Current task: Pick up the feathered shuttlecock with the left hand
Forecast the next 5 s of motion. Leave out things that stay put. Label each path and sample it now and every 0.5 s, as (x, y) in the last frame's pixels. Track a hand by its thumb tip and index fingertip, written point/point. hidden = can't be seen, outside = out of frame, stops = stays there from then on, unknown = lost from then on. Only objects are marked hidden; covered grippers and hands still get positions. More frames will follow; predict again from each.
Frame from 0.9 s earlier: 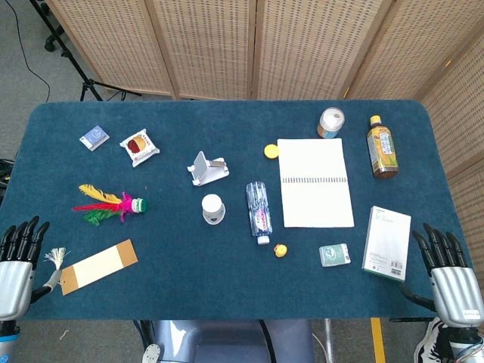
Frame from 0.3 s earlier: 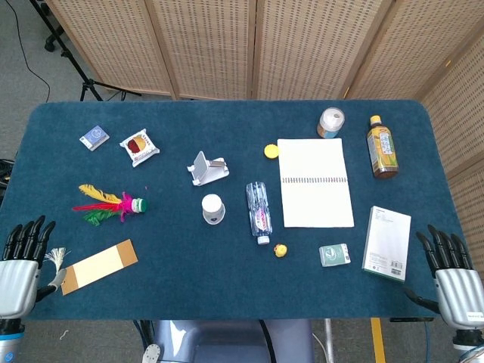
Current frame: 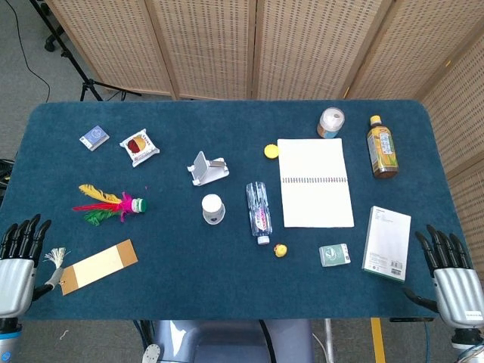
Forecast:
left robot hand: (61, 268)/(50, 220) (52, 243)/(54, 219) (45, 225)/(48, 212) (45, 213)/(49, 204) (53, 210)/(57, 203) (60, 211)/(66, 201) (71, 210)/(76, 201) (78, 211)/(83, 202) (75, 213)/(80, 204) (76, 212)/(81, 204) (79, 211)/(84, 206)
right robot hand: (403, 289)/(416, 232) (402, 288)/(415, 232) (404, 286)/(418, 232) (404, 286)/(418, 231) (404, 285)/(419, 231) (404, 284)/(420, 229) (406, 284)/(423, 229) stops

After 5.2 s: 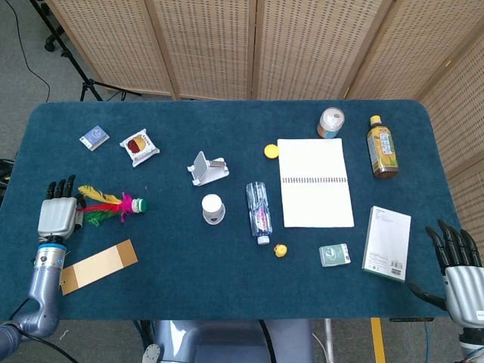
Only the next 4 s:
colorful feathered shuttlecock: (110, 206) (108, 208) (106, 205) (107, 198) (110, 187) (113, 186) (115, 190) (115, 197) (114, 195)
left robot hand: (80, 211)/(85, 206) (77, 209)/(81, 207) (75, 201)/(79, 198) (80, 190)/(84, 187) (92, 178)/(95, 175) (101, 180)/(104, 178) (100, 180)/(104, 167) (94, 185)/(94, 150) (87, 191)/(81, 147)

